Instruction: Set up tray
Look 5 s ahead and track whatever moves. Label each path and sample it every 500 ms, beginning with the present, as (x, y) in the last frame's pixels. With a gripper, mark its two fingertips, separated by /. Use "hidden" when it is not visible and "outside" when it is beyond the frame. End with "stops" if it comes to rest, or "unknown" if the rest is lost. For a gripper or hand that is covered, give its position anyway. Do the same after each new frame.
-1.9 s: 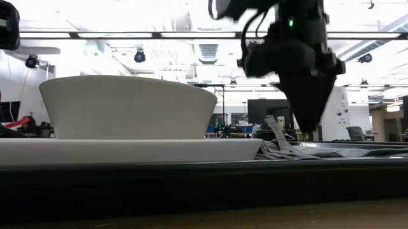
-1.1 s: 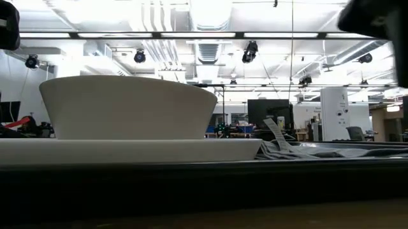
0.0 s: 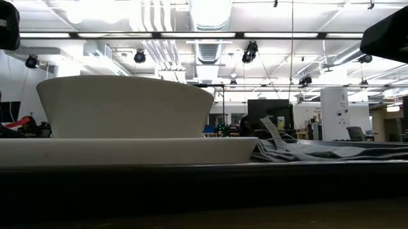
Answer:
black tray: (201, 179) (198, 177) (198, 177) (204, 171) (215, 165) (209, 168) (206, 171) stops
white bowl: (126, 109) (122, 110) (122, 110) (156, 116) (179, 120) (169, 118) (162, 116) stops
white plate: (118, 151) (114, 151) (114, 151) (129, 148) (159, 146) (143, 147) (133, 148) stops
grey cloth napkin: (329, 153) (324, 153) (324, 153) (328, 149) (330, 149) (329, 150) (333, 151) (336, 151) stops
robot's right gripper: outside outside outside outside outside outside outside outside outside (244, 59)/(265, 70) (209, 82)/(227, 90)

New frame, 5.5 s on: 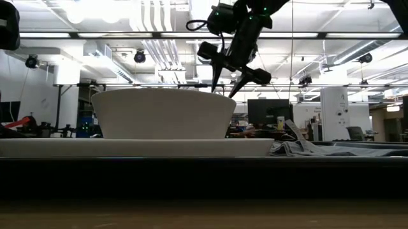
robot's right gripper: (211, 92)/(225, 99) (213, 94)/(227, 101) (218, 105)/(233, 110) (216, 117)/(231, 116) (210, 126)/(225, 126) (212, 148)/(227, 148) (216, 154)/(231, 153) (213, 153)/(228, 153) (218, 152)/(222, 152) (220, 139)/(221, 139) (225, 119)/(226, 119)

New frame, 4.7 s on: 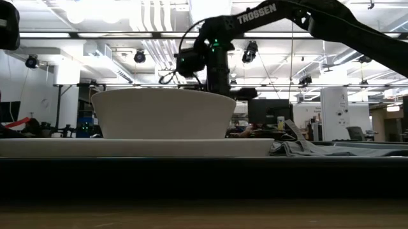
fork with pale handle: hidden hidden (266, 93) (315, 104) (338, 129) (341, 145) (340, 152) stops
robot's right gripper: (220, 129)/(220, 129) (224, 112)/(225, 112) (262, 95)/(262, 95) (308, 112)/(309, 112) (327, 129)/(328, 129) (339, 169)/(342, 169) (329, 161)/(355, 159) (265, 115)/(286, 118) (214, 100)/(228, 105) (176, 81)/(185, 89) (180, 92)/(190, 99)

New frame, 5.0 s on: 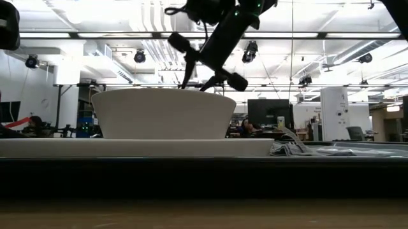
spoon with teal handle: hidden hidden hidden hidden hidden hidden hidden hidden hidden (221, 107) (232, 97)
robot's right gripper: (180, 92)/(190, 99) (174, 110)/(183, 116) (183, 111)/(192, 114) (190, 124)/(199, 126) (187, 139)/(197, 141) (187, 151)/(196, 152) (187, 152)/(196, 153) (213, 153)/(216, 153) (207, 127)/(210, 127) (220, 108)/(224, 108) (229, 99)/(234, 99)

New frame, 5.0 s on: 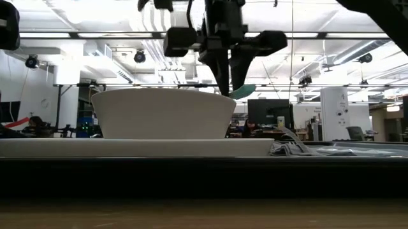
spoon with teal handle: (232, 97) (254, 85) (286, 101) (302, 111) (303, 116) (304, 139) (305, 149) stops
robot's right gripper: (229, 99)/(234, 99) (250, 91)/(256, 90) (284, 105)/(290, 104) (297, 112)/(304, 112) (300, 121)/(307, 121) (297, 144)/(306, 144) (295, 148)/(314, 149) (256, 111)/(270, 114) (215, 103)/(222, 105) (234, 121)/(241, 121) (245, 133)/(250, 133)

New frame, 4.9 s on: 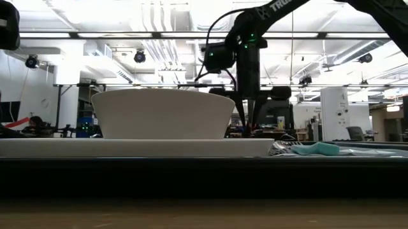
knife with pale handle: hidden hidden hidden hidden hidden hidden hidden (306, 102) (353, 122) (376, 138) (379, 141)
robot's right gripper: (245, 130)/(250, 130) (244, 148)/(251, 148) (245, 152)/(250, 152) (244, 152)/(250, 152) (245, 153)/(248, 152) (243, 134)/(244, 134) (267, 104)/(269, 104) (311, 100)/(313, 99) (353, 132)/(357, 132) (398, 143)/(402, 143) (395, 151)/(399, 150)

